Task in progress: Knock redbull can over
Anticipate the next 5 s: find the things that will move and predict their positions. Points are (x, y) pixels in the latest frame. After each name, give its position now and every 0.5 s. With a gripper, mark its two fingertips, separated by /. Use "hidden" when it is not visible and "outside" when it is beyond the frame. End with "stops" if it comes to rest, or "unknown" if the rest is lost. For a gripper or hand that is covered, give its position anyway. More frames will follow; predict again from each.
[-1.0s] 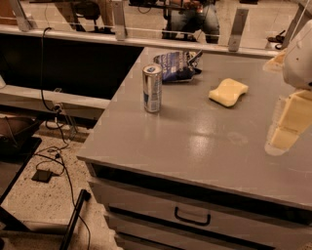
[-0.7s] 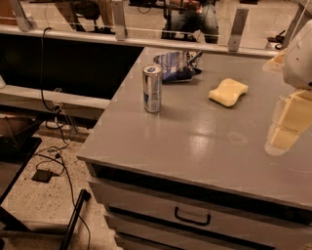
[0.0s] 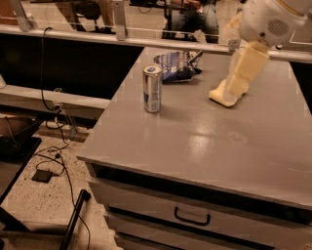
robot gripper with yellow fingers: (229, 99)/(226, 28) (206, 85)/(201, 22) (189, 86)/(186, 26) (175, 93)/(175, 34) (164, 99)/(172, 44) (155, 103)/(172, 55) (150, 106)/(170, 60) (149, 108)/(167, 63) (148, 111)/(168, 69) (144, 101)/(155, 77) (144, 95)/(150, 82)

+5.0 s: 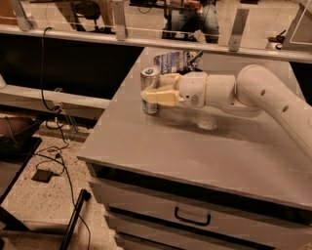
silver and blue Red Bull can: (151, 90) (150, 80) (157, 67) (166, 64) (175, 80) (175, 85) (174, 93) (168, 108) (170, 106) stops
robot gripper with yellow fingers: (144, 95)/(150, 82) (144, 88)/(148, 74) (150, 78)/(152, 64) (158, 74)/(159, 61) (167, 87)/(168, 74) (168, 93)/(169, 79) (166, 102)/(168, 88) (162, 119)/(165, 104) (163, 117)/(166, 103) (161, 126)/(167, 89) (172, 129)/(177, 82)

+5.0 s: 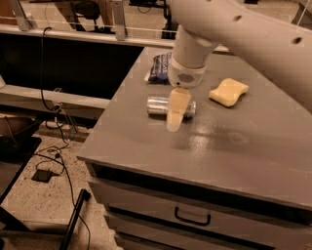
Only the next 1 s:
robot gripper with yellow fingers: (172, 129)/(177, 82) (177, 131)/(180, 80) (180, 131)/(178, 78)

